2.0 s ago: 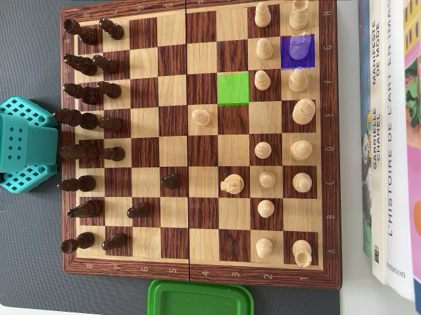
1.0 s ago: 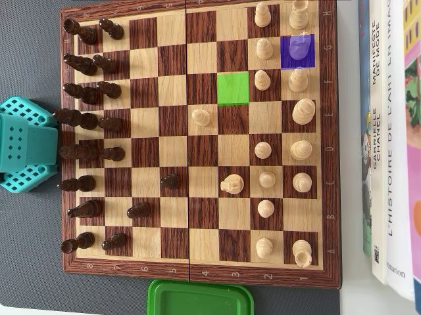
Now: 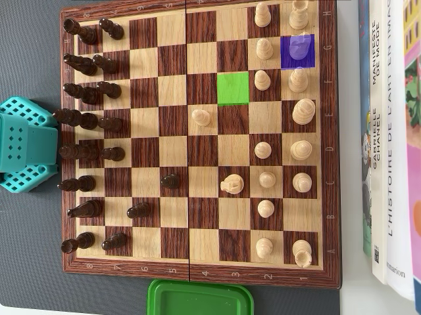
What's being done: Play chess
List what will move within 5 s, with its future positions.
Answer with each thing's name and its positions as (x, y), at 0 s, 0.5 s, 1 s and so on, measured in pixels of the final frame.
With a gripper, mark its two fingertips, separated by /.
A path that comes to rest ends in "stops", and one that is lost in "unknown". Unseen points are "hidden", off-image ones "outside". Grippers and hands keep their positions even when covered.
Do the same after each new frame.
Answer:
gripper: outside outside outside outside (54, 80)/(54, 95) (117, 29)/(120, 42) (195, 35)/(198, 47) (259, 41)/(261, 54) (293, 30)/(298, 64) (304, 0)/(311, 32) (316, 15)/(320, 37)

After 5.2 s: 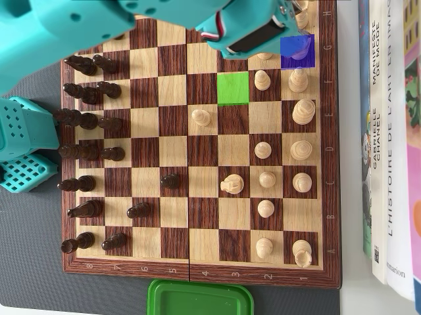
white chess knight: (300, 46) (300, 46) (300, 46) (300, 46) (300, 45) (301, 41) (301, 34) (296, 29) (278, 33) (251, 51) (226, 79)
gripper: (315, 15)/(319, 31) (321, 30)/(324, 46) (319, 35)/(321, 49) (317, 36)/(320, 50) (316, 34)/(319, 47) (316, 34)/(316, 36) (316, 34)/(316, 36) (308, 30)/(309, 32) (289, 25)/(289, 27) (256, 53)/(256, 56) (234, 71)/(234, 73)

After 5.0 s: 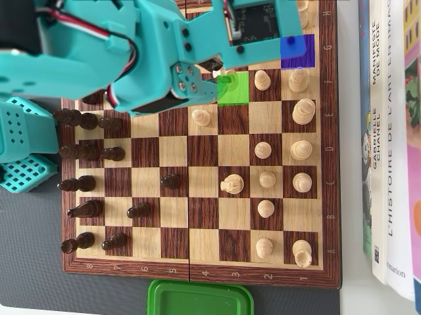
white chess knight: (226, 79) (230, 84) (229, 87) stops
gripper: (234, 71)/(234, 73) (241, 76)/(241, 79) (240, 81)/(240, 83) (238, 83)/(238, 85) (238, 83)/(239, 89) (238, 84)/(239, 94) (241, 77)/(242, 88) (226, 66)/(227, 79) (197, 93)/(197, 107) (158, 91)/(158, 106) (139, 100)/(139, 116)

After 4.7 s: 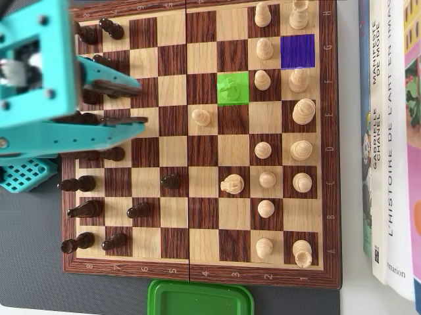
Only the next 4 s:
gripper: (143, 96)/(143, 112) (139, 97)/(139, 113) (118, 84)/(118, 104) (15, 57)/(15, 83) outside outside outside outside outside

